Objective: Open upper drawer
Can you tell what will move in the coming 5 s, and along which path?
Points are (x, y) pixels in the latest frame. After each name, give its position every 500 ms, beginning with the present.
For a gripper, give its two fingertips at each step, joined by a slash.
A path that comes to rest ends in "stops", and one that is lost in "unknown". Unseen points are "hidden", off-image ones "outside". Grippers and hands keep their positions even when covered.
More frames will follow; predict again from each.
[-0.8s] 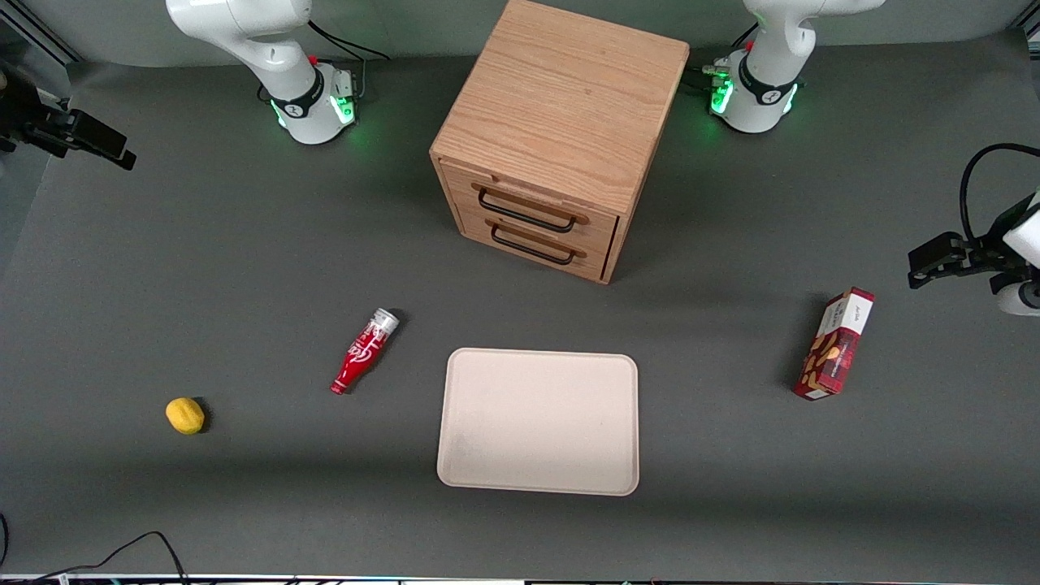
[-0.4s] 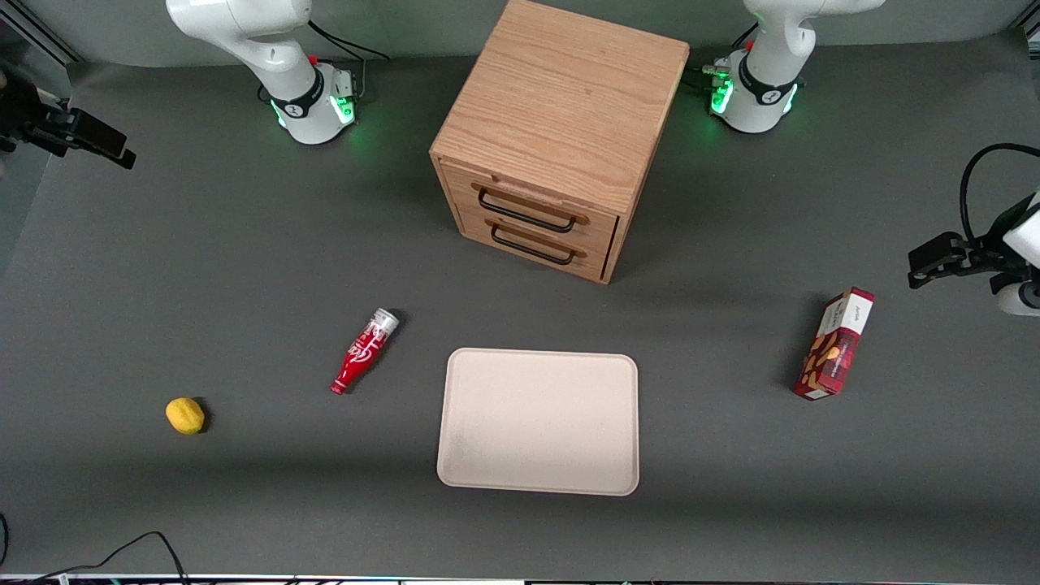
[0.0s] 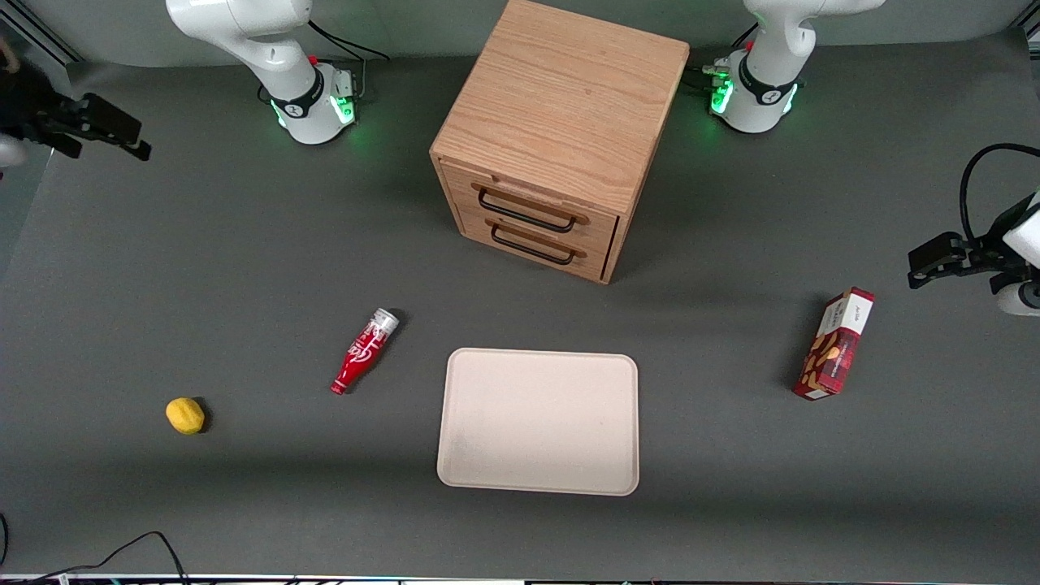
wooden upper drawer with black handle: (554, 145) (554, 145) (554, 145) (554, 145) (554, 145) (554, 145) (554, 145) (551, 153) (545, 166) (534, 191) (526, 210)
gripper: (83, 154)/(147, 156) (188, 191)/(246, 162) (339, 220)/(382, 174) (437, 237)/(469, 189) (481, 251)/(510, 205) (498, 249)/(525, 205) (501, 251)/(529, 208) (501, 258)/(529, 216) (491, 287)/(521, 246) (483, 311)/(515, 271) (469, 328)/(502, 290)

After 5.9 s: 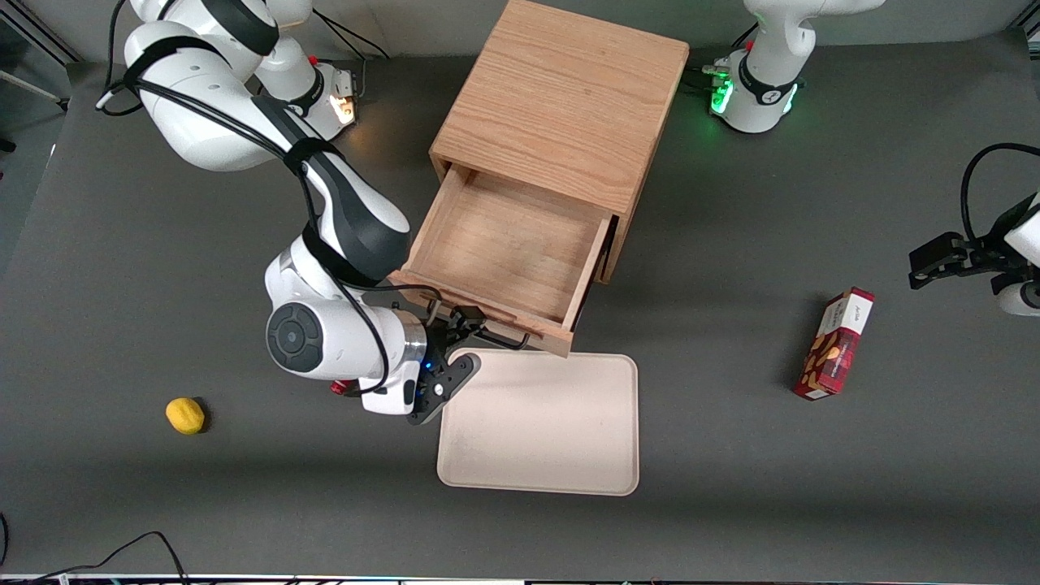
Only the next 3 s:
wooden upper drawer with black handle: (512, 244) (502, 265) stops
gripper: (449, 367)/(484, 331) (437, 388)/(473, 352) (429, 389)/(466, 353) (353, 381)/(404, 340) (236, 305)/(303, 297) (115, 222)/(183, 231) (105, 195)/(166, 209)

